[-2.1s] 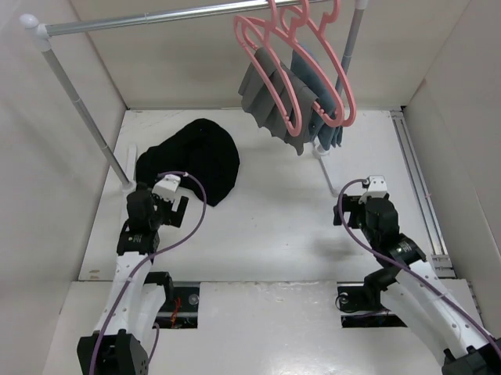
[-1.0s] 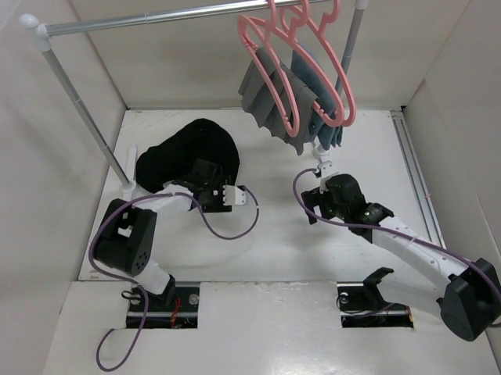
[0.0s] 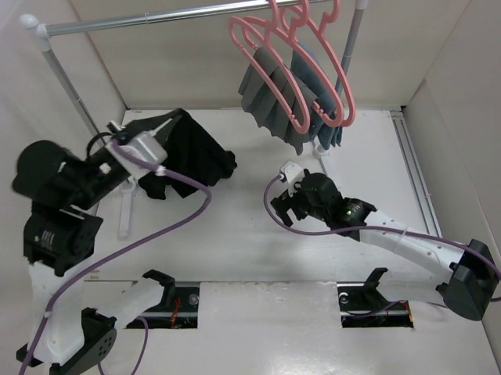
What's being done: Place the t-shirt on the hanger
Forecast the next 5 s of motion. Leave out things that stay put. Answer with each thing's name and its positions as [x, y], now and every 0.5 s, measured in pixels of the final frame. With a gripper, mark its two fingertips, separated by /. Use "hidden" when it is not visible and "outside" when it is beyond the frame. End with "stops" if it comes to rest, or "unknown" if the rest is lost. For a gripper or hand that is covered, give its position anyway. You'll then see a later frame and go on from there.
black t-shirt: [186, 156] [194, 180] [196, 192] [195, 191] [205, 187] [222, 191] [225, 200] [226, 201] [231, 206] [243, 223] [243, 223]
robot's left gripper: [184, 108]/[186, 109] [162, 68]/[164, 70] [161, 80]/[163, 81] [142, 87]/[144, 88] [192, 188]/[193, 190] [205, 183]/[216, 225] [198, 191]/[211, 208] [198, 199]/[207, 212] [199, 210]/[199, 211] [203, 225]/[204, 244] [242, 204]/[246, 223]
robot's right gripper: [276, 212]/[295, 192] [231, 208]/[242, 182] [240, 233]/[246, 206] [217, 217]/[217, 217] [211, 124]/[211, 124] [213, 163]/[224, 136] [253, 221]/[259, 209] [240, 238]/[246, 224] [260, 234]/[260, 234] [275, 246]/[287, 224] [278, 209]/[291, 198]

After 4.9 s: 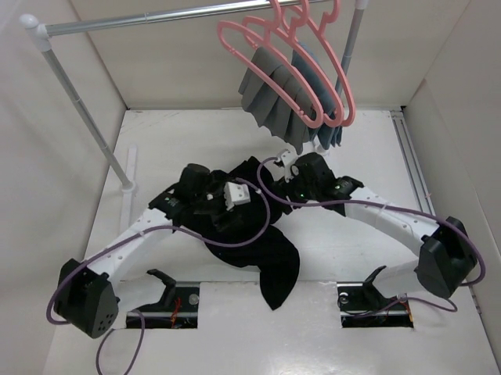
robot's left gripper: [238, 202]/[242, 220] [243, 208]/[244, 220] [234, 204]/[234, 205] [197, 177]/[197, 178] [198, 197]/[207, 217] [215, 195]/[219, 203] [187, 185]/[188, 186] [184, 196]/[193, 213] [202, 204]/[210, 222] [196, 193]/[211, 208] [195, 192]/[210, 206]
robot's right gripper: [275, 207]/[287, 196] [278, 242]/[291, 227] [278, 240]/[278, 240] [299, 230]/[299, 230] [282, 227]/[297, 213] [252, 223]/[260, 211] [257, 220]/[257, 220] [261, 240]/[261, 237] [262, 241]/[270, 218] [268, 143]/[285, 114] [273, 83]/[285, 69]

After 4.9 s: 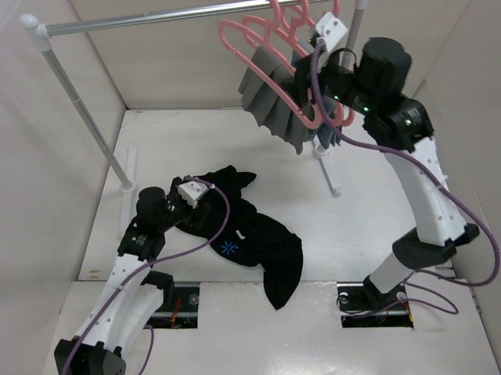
pink plastic hanger: [272, 67] [273, 66] [280, 67] [275, 67] [275, 69] [269, 62] [264, 56] [259, 73] [255, 122] [284, 168] [291, 200]
robot's left gripper: [195, 192]/[210, 206] [194, 192]/[210, 206] [195, 192]/[210, 207] [195, 192]/[211, 207] [195, 192]/[211, 207] [195, 192]/[211, 207] [195, 192]/[211, 207] [195, 192]/[211, 207] [207, 199]/[218, 217] [219, 210]/[225, 225] [217, 215]/[217, 216]
robot's right gripper: [279, 80]/[294, 63] [272, 79]/[281, 69] [276, 75]/[289, 57] [291, 67]/[304, 52] [288, 72]/[298, 62] [275, 82]/[287, 74] [280, 78]/[281, 78] [277, 78]/[278, 78] [273, 144]/[274, 143] [306, 189]/[307, 188] [311, 218]/[312, 217]

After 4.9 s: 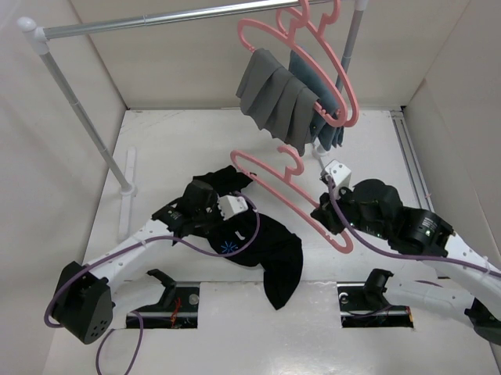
pink plastic hanger: [291, 195] [290, 222] [291, 234] [283, 224] [272, 211] [268, 207] [268, 205] [265, 185] [263, 172] [249, 157] [249, 154]
robot's left gripper: [218, 215]/[219, 216] [220, 200]/[220, 201] [220, 202]/[221, 203] [230, 199]/[231, 201] [242, 182]/[243, 184] [222, 161]/[227, 190] [232, 173]/[232, 186] [226, 183]/[226, 185] [219, 187]/[220, 189] [214, 182]/[216, 183] [218, 185]/[220, 187]
robot's right gripper: [311, 212]/[312, 212] [312, 241]/[312, 240] [315, 250]/[315, 249] [303, 240]/[304, 239] [288, 221]/[289, 220] [286, 220]/[286, 219] [284, 219]/[285, 218] [277, 202]/[296, 185] [298, 191]/[326, 179] [260, 209]/[280, 197] [247, 202]/[267, 196]

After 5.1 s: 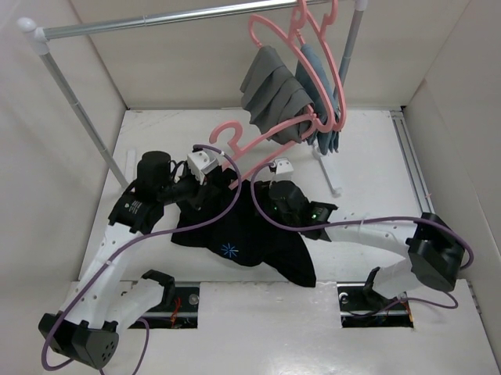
black t-shirt: [241, 226] [241, 226] [244, 226] [252, 228] [259, 227] [259, 227] [260, 227] [259, 228] stops
pink plastic hanger: [250, 155] [250, 156] [253, 167] [260, 194] [262, 196] [258, 192] [254, 206] [257, 201] [254, 213] [254, 211] [258, 204]
robot's left gripper: [219, 187]/[221, 188] [220, 190]/[221, 191] [219, 190]/[220, 192] [213, 209]/[214, 211] [213, 197]/[213, 199] [204, 197]/[204, 199] [205, 205]/[205, 207] [210, 198]/[210, 200] [215, 207]/[215, 209] [217, 206]/[216, 208] [211, 192]/[211, 195]
robot's right gripper: [251, 198]/[267, 194] [245, 189]/[259, 186] [265, 197]/[265, 197] [315, 195]/[315, 195] [327, 197]/[327, 197] [316, 190]/[316, 190] [325, 193]/[325, 193] [305, 195]/[305, 195] [273, 211]/[281, 185] [261, 214]/[262, 209] [281, 213]/[282, 212]

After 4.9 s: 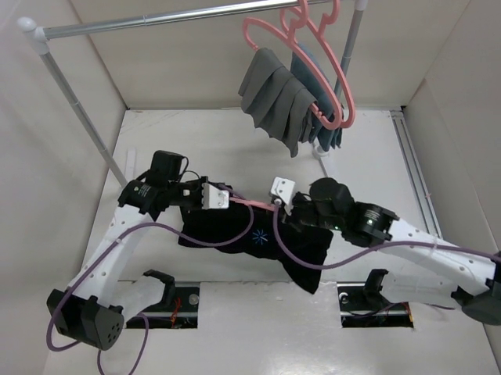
black t-shirt: [257, 232] [265, 229] [253, 179] [244, 128] [239, 103] [257, 97] [260, 97] [266, 100] [268, 105] stops
pink plastic hanger: [257, 205] [266, 199] [259, 123] [251, 60] [253, 36] [285, 26] [281, 28] [280, 42] [284, 49] stops
robot's left gripper: [214, 196]/[214, 198] [208, 175]/[212, 197] [161, 126]/[197, 152] [149, 137]/[188, 159] [145, 150]/[184, 168] [146, 153]/[184, 170] [146, 154]/[185, 171] [148, 155]/[186, 172] [161, 165]/[195, 182] [170, 188]/[199, 200] [160, 186]/[191, 196]
robot's right gripper: [272, 213]/[273, 212] [286, 211]/[287, 209] [274, 140]/[275, 139] [268, 79]/[270, 78] [255, 65]/[257, 65] [292, 45]/[293, 45] [279, 52]/[280, 52] [275, 71]/[306, 58] [312, 112]/[351, 93] [296, 228]/[318, 214] [317, 216]/[344, 216]

